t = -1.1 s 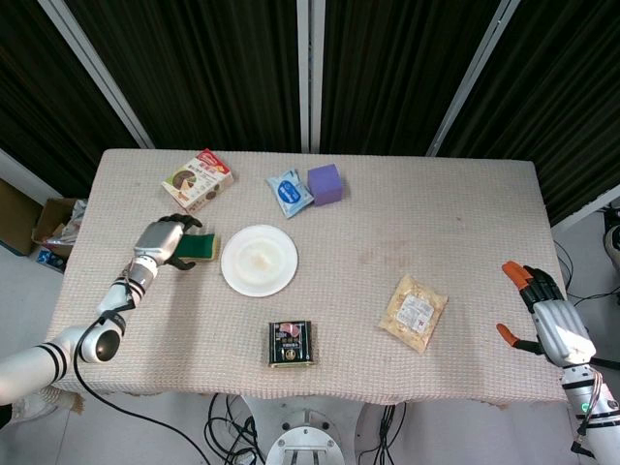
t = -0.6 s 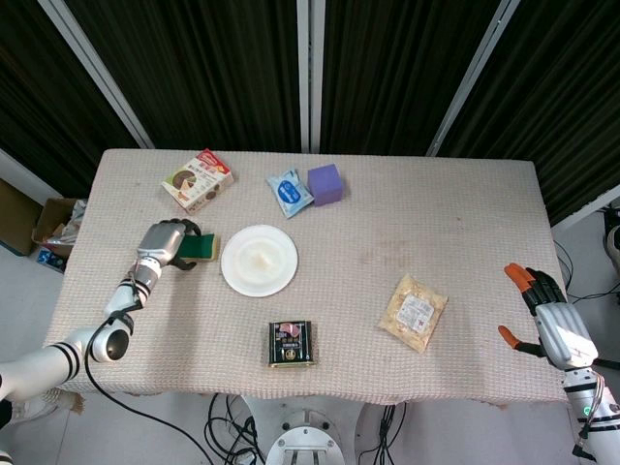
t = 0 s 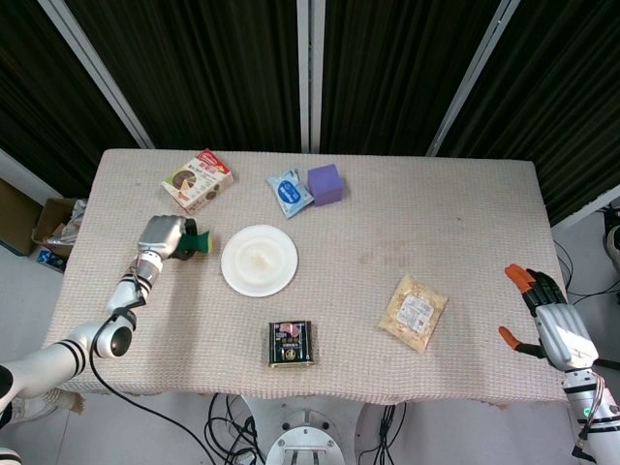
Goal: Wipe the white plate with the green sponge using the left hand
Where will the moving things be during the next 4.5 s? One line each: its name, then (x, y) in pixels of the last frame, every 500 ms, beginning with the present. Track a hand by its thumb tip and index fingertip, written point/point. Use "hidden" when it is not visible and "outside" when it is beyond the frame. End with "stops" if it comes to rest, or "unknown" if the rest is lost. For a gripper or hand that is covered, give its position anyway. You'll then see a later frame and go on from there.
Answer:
green and yellow sponge: (192, 243) (213, 242) (252, 254) (254, 259) (247, 257) (243, 250) (242, 257) (242, 253) (227, 240) (195, 232)
left robot hand: (193, 252)/(195, 235) (211, 252)/(218, 235) (251, 262)/(260, 248) (252, 267)/(264, 254) (247, 265)/(258, 252) (243, 258)/(253, 244) (243, 264)/(254, 251) (243, 261)/(253, 247) (226, 250)/(234, 234) (196, 242)/(199, 224)

